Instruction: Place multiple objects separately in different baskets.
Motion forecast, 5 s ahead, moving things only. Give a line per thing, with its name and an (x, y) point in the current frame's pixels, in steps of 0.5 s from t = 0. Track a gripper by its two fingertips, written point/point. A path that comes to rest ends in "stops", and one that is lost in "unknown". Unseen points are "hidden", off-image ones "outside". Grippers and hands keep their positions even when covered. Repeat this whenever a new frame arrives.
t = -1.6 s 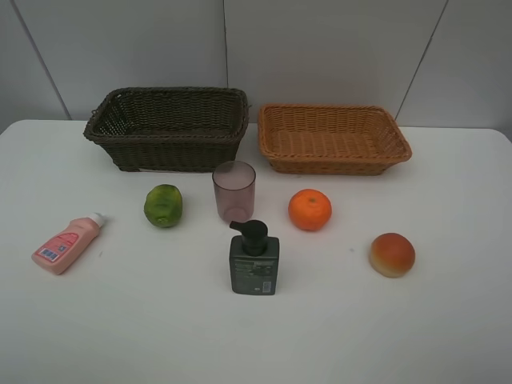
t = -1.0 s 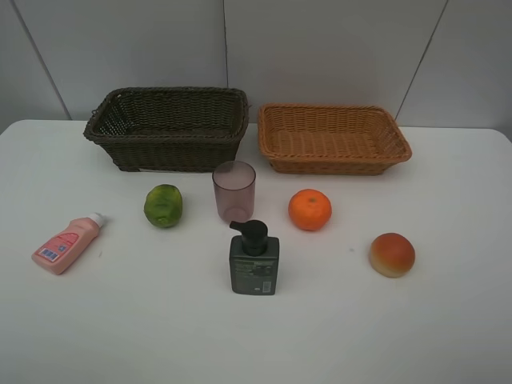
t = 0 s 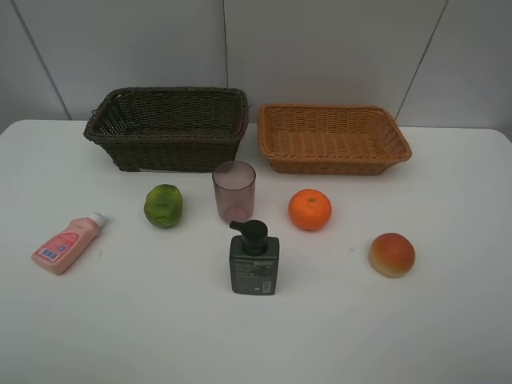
black gripper: outside outside outside outside (415, 158)/(475, 165) (378, 205)/(438, 208) (377, 233)/(437, 235) (367, 245)/(427, 248) (362, 247)/(421, 250) (361, 248)/(420, 252) (358, 260)/(415, 263)

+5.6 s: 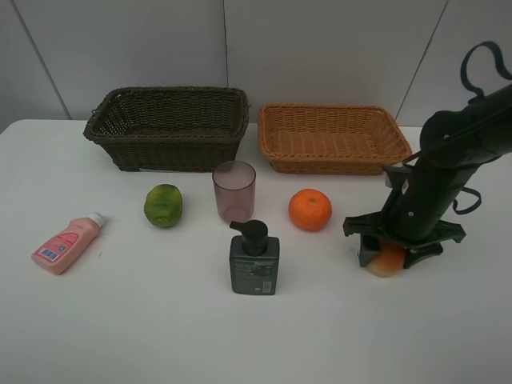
peach: (385, 255) (386, 255) (386, 255) (403, 240) (398, 194) (387, 154) (379, 128) (353, 113) (343, 103) (339, 111) (334, 123)
black gripper: (362, 266)/(406, 268) (364, 266)/(406, 268) (364, 266)/(406, 268) (381, 254)/(424, 252) (376, 210)/(420, 205) (366, 171)/(409, 164) (357, 145)/(400, 137) (333, 129)/(373, 119) (327, 116)/(361, 110) (324, 117)/(362, 110) (322, 120)/(365, 113)

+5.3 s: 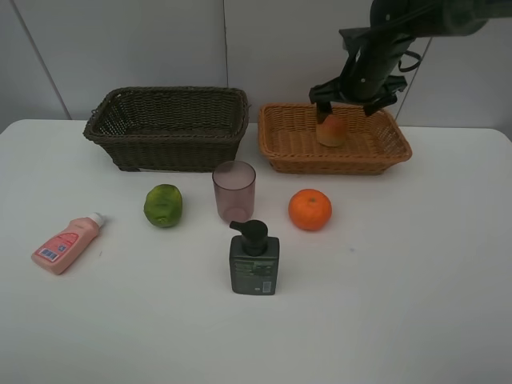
orange: (310, 210) (310, 210) (310, 210) (310, 210) (310, 210) (311, 210) (314, 210) (315, 208) (325, 198) (337, 181) (337, 139)
black gripper: (320, 122)/(367, 115) (309, 145)/(361, 141) (293, 184)/(350, 182) (285, 197)/(341, 199) (285, 206)/(338, 206) (285, 215)/(335, 215) (290, 218)/(335, 215) (291, 217)/(338, 213) (299, 209)/(348, 202) (309, 198)/(360, 181) (310, 154)/(362, 136)

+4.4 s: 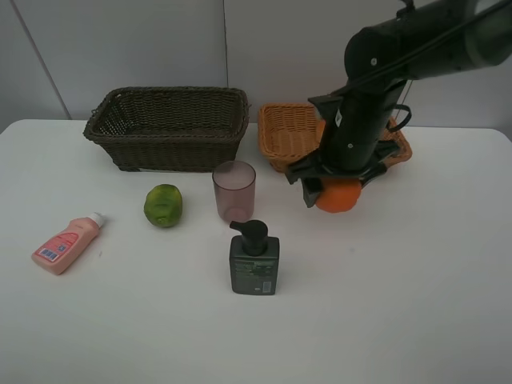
orange: (337, 190) (337, 148) (317, 122) (309, 119) (304, 135) (293, 136) stops
black gripper: (309, 206)/(360, 190) (309, 162)/(361, 145) (292, 133)/(339, 119) (286, 128)/(329, 119) (284, 132)/(325, 126) (288, 128)/(331, 122) (308, 118)/(358, 112) (304, 111)/(360, 97) (321, 138)/(380, 122) (362, 180)/(393, 174) (352, 208)/(392, 204)

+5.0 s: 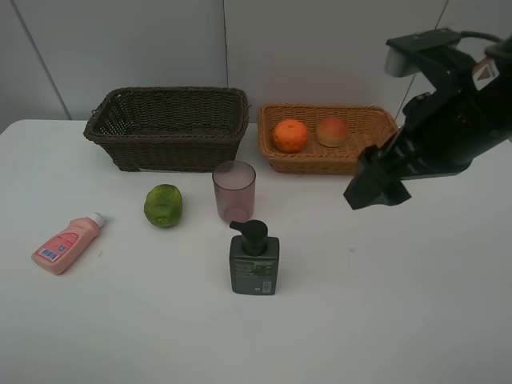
dark green pump bottle: (254, 258) (254, 258) (254, 258) (254, 258) (254, 258) (254, 258) (250, 228) (238, 161) (218, 89) (195, 70) (197, 95)
black gripper: (352, 208)/(392, 204) (285, 242)/(311, 239) (253, 273)/(256, 254) (244, 283)/(255, 260) (244, 285)/(254, 262) (244, 285)/(254, 262) (230, 245)/(249, 229) (216, 160)/(242, 155) (202, 76)/(229, 77) (182, 64)/(206, 64) (183, 96)/(207, 94)

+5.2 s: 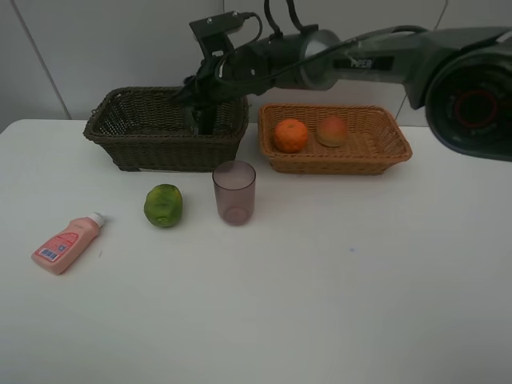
dark green pump bottle: (200, 108) (198, 112) (187, 112) stops
black gripper: (186, 110)/(210, 109) (180, 112)/(215, 112) (192, 105)/(233, 92) (277, 112)/(332, 108) (412, 105)/(466, 112) (505, 72)/(510, 80) outside outside outside outside outside

